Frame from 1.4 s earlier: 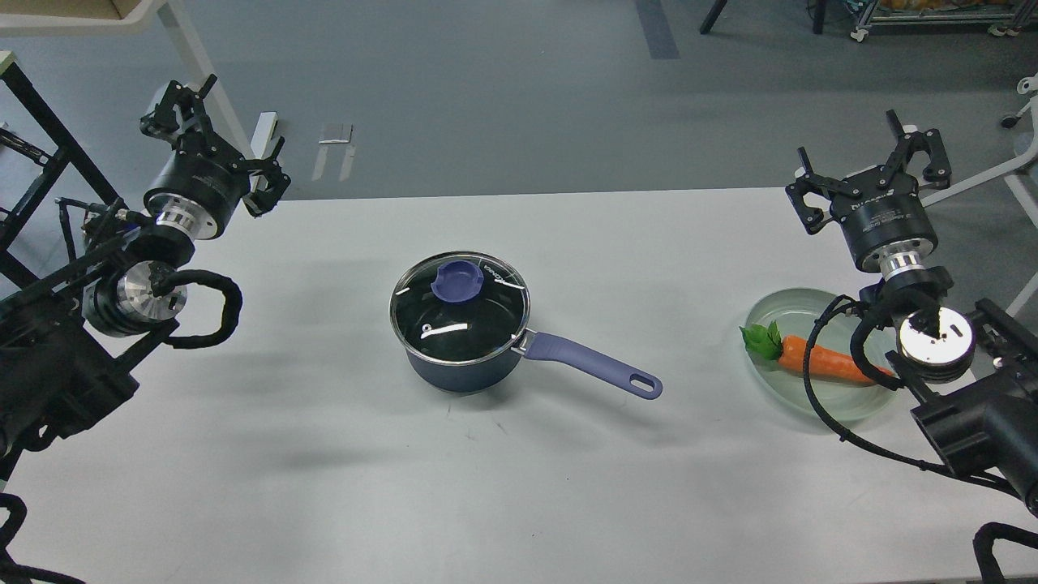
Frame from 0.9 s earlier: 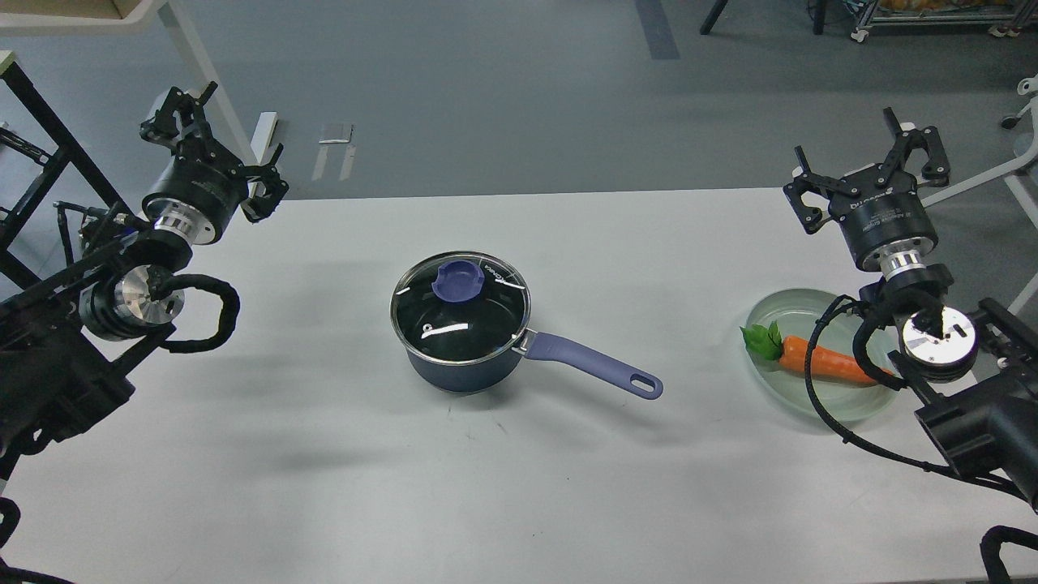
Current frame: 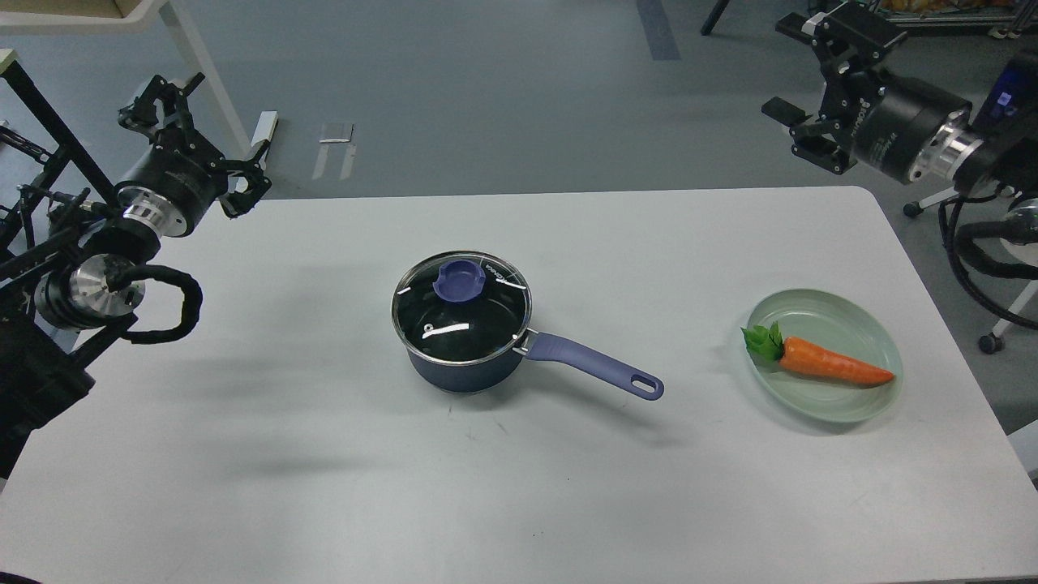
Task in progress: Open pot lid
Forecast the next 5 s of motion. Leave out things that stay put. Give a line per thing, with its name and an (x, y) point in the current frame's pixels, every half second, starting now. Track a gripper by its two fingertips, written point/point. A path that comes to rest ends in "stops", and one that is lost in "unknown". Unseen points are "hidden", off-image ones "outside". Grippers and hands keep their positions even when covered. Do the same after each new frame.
glass lid with blue knob: (461, 307) (461, 307) (461, 307) (461, 307) (462, 307) (464, 307) (468, 307) (469, 307) (470, 305) (425, 263) (248, 312)
robot's left gripper: (201, 79)/(261, 140) (209, 74)/(268, 137) (215, 71)/(274, 135) (217, 59)/(276, 126) (290, 68)/(327, 140) (467, 136)/(440, 170) (532, 271)/(489, 229) (506, 293)/(466, 248) (502, 294)/(480, 268) (460, 246)/(441, 226) (261, 281)/(238, 265)
robot's right gripper: (786, 17)/(772, 96) (601, 212)/(652, 210) (559, 354)/(592, 315) (567, 383)/(584, 355) (569, 365)/(577, 353) stops

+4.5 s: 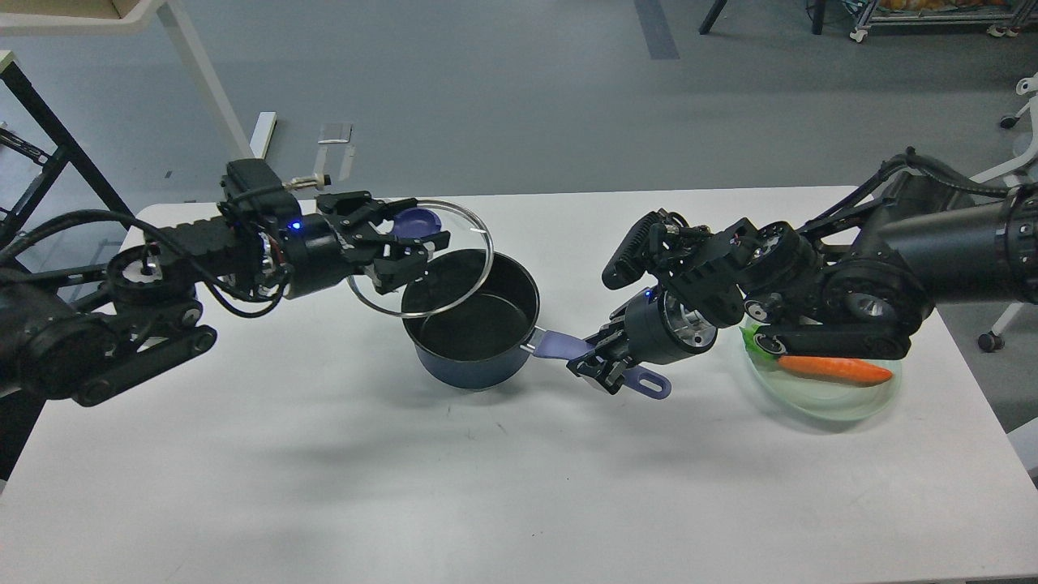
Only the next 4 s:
glass lid with blue knob: (420, 258) (229, 318) (242, 360) (243, 368) stops
blue saucepan with handle: (493, 329) (490, 331) (500, 337) (512, 336) (545, 339) stops
robot's left gripper: (443, 234)/(423, 213) (252, 292)/(229, 277) (264, 335)/(240, 320) (270, 342)/(226, 315) (222, 230)/(170, 234) (207, 182)/(160, 197) (189, 107)/(173, 155) (225, 69)/(247, 130) (252, 75)/(301, 135)
robot's right gripper: (576, 364)/(584, 353) (575, 368)/(582, 357) (585, 377)/(593, 365) (596, 374)/(604, 363) (626, 383)/(637, 370) (610, 373)/(649, 328) (667, 58)/(700, 96) outside/(806, 38) (887, 55)/(810, 108)

